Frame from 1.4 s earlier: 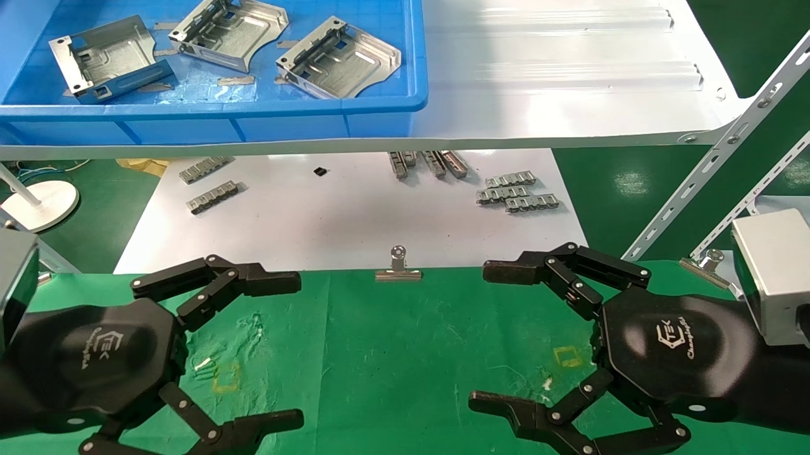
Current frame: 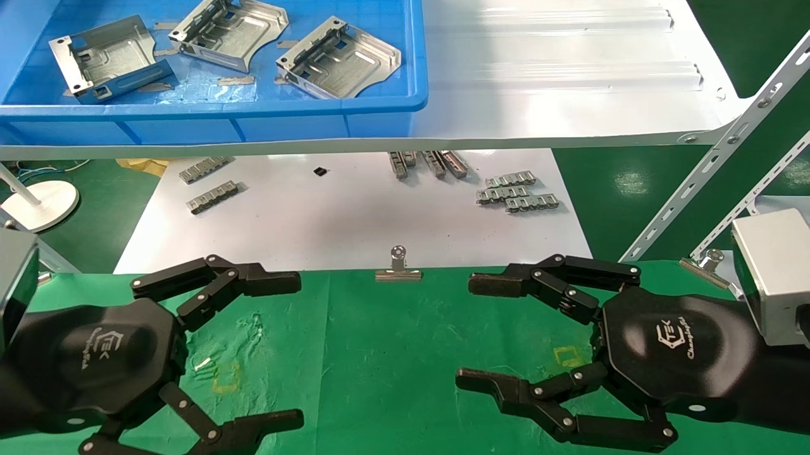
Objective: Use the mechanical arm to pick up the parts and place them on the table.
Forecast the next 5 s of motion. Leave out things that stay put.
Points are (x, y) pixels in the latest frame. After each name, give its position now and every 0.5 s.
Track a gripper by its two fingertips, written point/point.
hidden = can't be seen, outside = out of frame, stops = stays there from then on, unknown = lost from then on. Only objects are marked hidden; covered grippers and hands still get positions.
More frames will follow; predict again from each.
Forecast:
stamped metal bracket: (229, 30) (229, 30) (229, 30) (229, 30) (229, 30) (229, 30) (229, 30) (225, 30) (225, 58) (224, 85) (212, 310)
robot's left gripper: (299, 402)/(296, 289) (299, 402)/(296, 289) (293, 322)/(282, 220) (294, 41)/outside outside outside (224, 18)/outside (212, 12)/(194, 2) outside (223, 47)/(218, 36) (222, 261)/(221, 251)
robot's right gripper: (468, 386)/(473, 283) (457, 354)/(460, 306) (455, 335)/(456, 323) (455, 332)/(456, 326) (455, 332)/(456, 326) (455, 333)/(456, 325) (456, 344)/(458, 315) (463, 375)/(468, 291) (475, 398)/(479, 276) (479, 404)/(483, 273) (479, 404)/(483, 273)

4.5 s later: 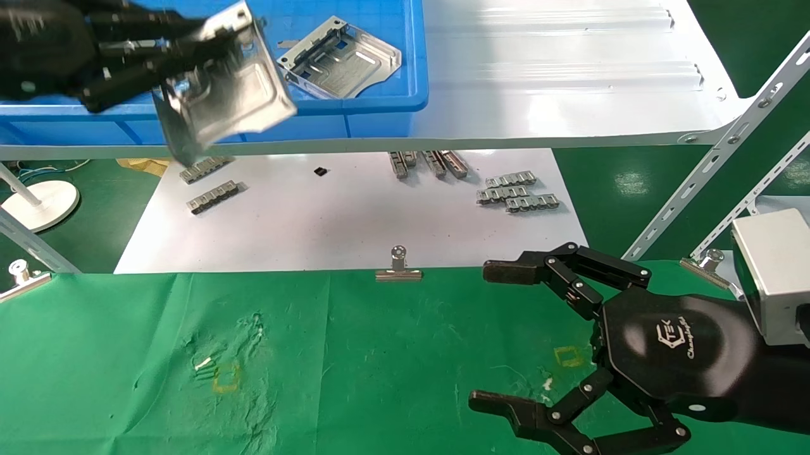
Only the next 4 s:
stamped metal bracket: (224, 85) (212, 310) (221, 367) (229, 377) stops
robot's left gripper: (223, 47)/(218, 36) (222, 261)/(221, 251) (225, 335)/(226, 326) (230, 329)/(230, 313) (225, 286)/(217, 249) (228, 293)/(214, 236) (249, 295)/(233, 230) (268, 307)/(254, 234) (286, 342)/(276, 253)

